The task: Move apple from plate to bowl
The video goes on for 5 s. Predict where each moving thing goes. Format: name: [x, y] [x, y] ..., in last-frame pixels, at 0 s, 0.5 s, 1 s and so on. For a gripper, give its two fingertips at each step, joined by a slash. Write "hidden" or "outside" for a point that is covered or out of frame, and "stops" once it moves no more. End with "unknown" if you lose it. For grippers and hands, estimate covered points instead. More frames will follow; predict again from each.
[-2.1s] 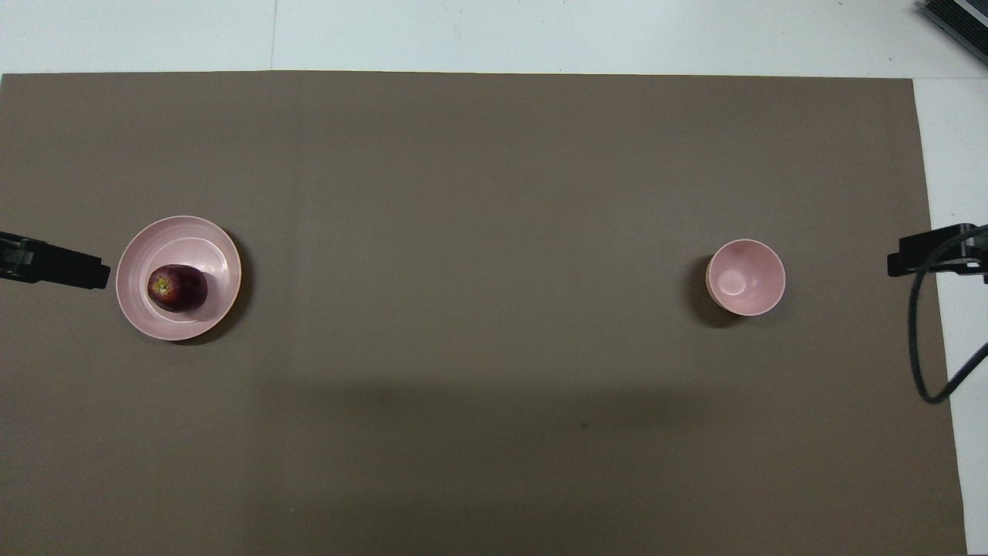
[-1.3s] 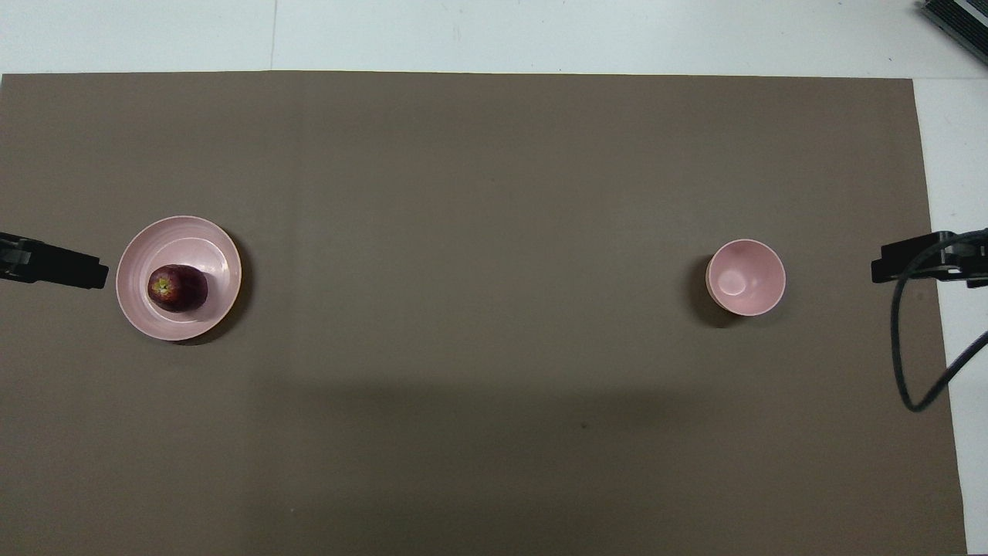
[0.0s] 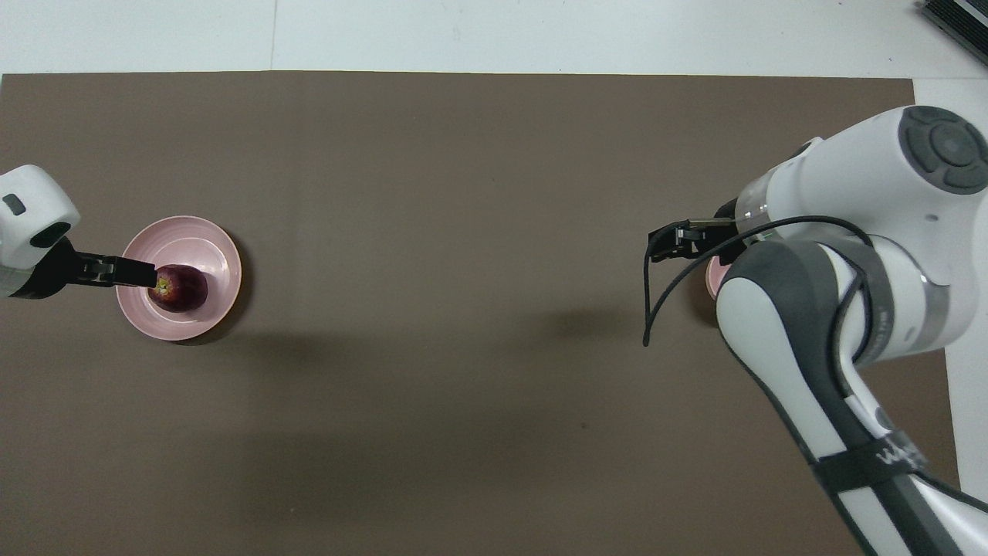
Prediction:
dark red apple: [178, 287] [178, 287] [178, 287] [178, 287] [178, 286] [204, 278] [309, 264] [429, 230] [472, 231] [492, 235] [509, 239]
robot's left gripper: [148, 277]/[78, 273] [176, 275]/[115, 275] [191, 277]/[133, 277] [198, 280]/[142, 281] [196, 282]/[156, 282] [209, 275]/[167, 272] [336, 254]/[297, 257] [452, 217]/[414, 226] [493, 219]/[455, 228] [515, 226]/[475, 234] [528, 224]/[488, 232]
robot's right gripper: [719, 257]/[656, 254] [640, 258]/[584, 244] [610, 262]/[557, 245] [575, 277]/[524, 258] [559, 277]/[513, 250] [535, 256]/[497, 214] [515, 243]/[496, 174] [488, 265]/[481, 195] [505, 266]/[496, 197] [509, 268]/[498, 200] [503, 264]/[493, 210]

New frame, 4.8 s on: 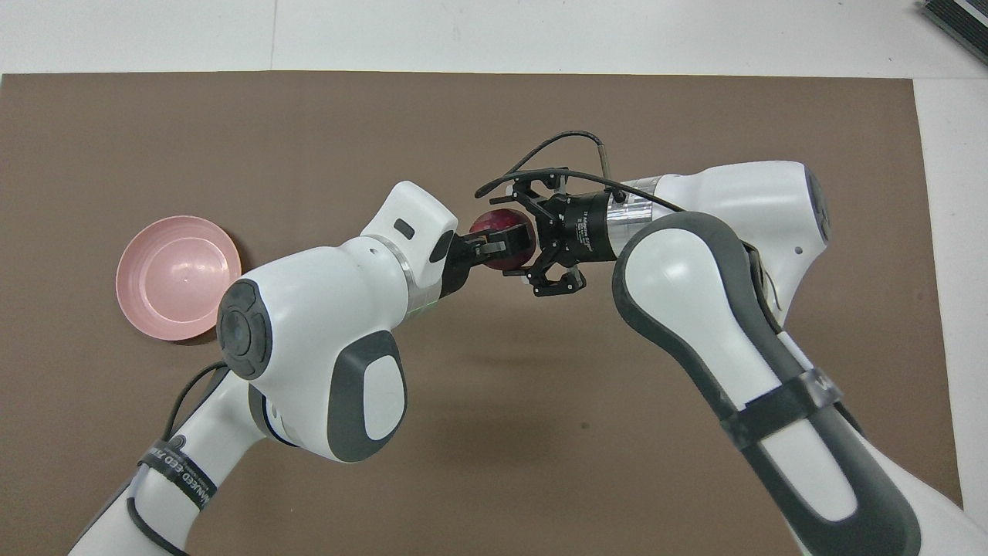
dark red apple: [503, 239] [516, 238] [538, 238] [610, 256] [722, 287] [774, 281] [759, 280] [747, 279] [741, 279] stops
robot's left gripper: [526, 227]/[486, 235] [530, 223]/[489, 232] [525, 213]/[467, 227] [465, 252]/[408, 261] [366, 252]/[302, 252] [313, 245]/[246, 239] [253, 246]/[180, 234] [198, 250]/[114, 242] [145, 252]/[55, 242] [134, 251]/[43, 241] [127, 250]/[36, 242]
robot's right gripper: [506, 269]/[494, 205] [506, 264]/[495, 210] [535, 258]/[523, 206] [615, 265]/[592, 220] [746, 287]/[703, 272] [788, 278]/[745, 268] [777, 274]/[735, 265] [766, 273]/[725, 263] [775, 270]/[722, 257] [826, 241]/[764, 229] [918, 258]/[839, 246]

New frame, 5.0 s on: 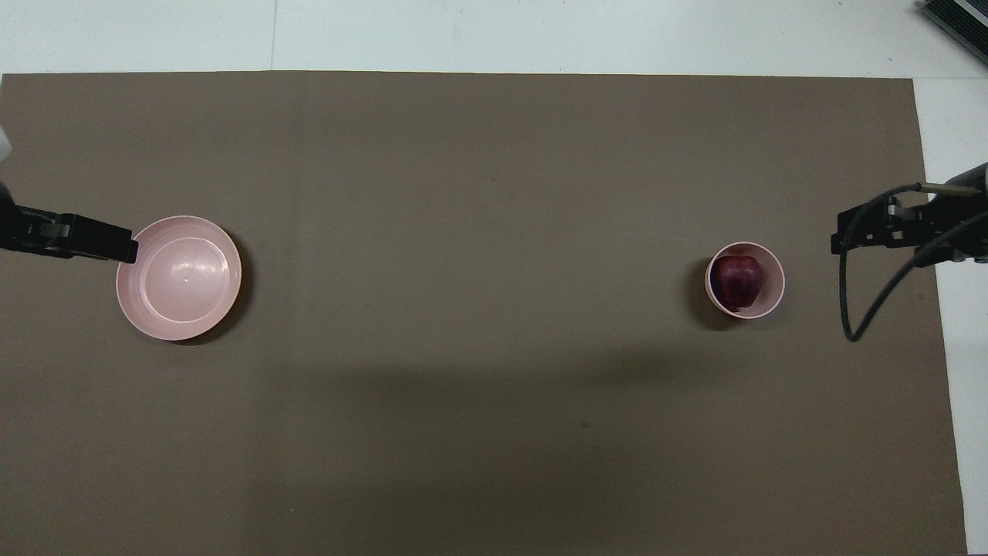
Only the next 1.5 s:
robot's right gripper: [914, 257]/[836, 245] [974, 279]/[888, 265] [983, 277]/[895, 266] outside/[907, 275]

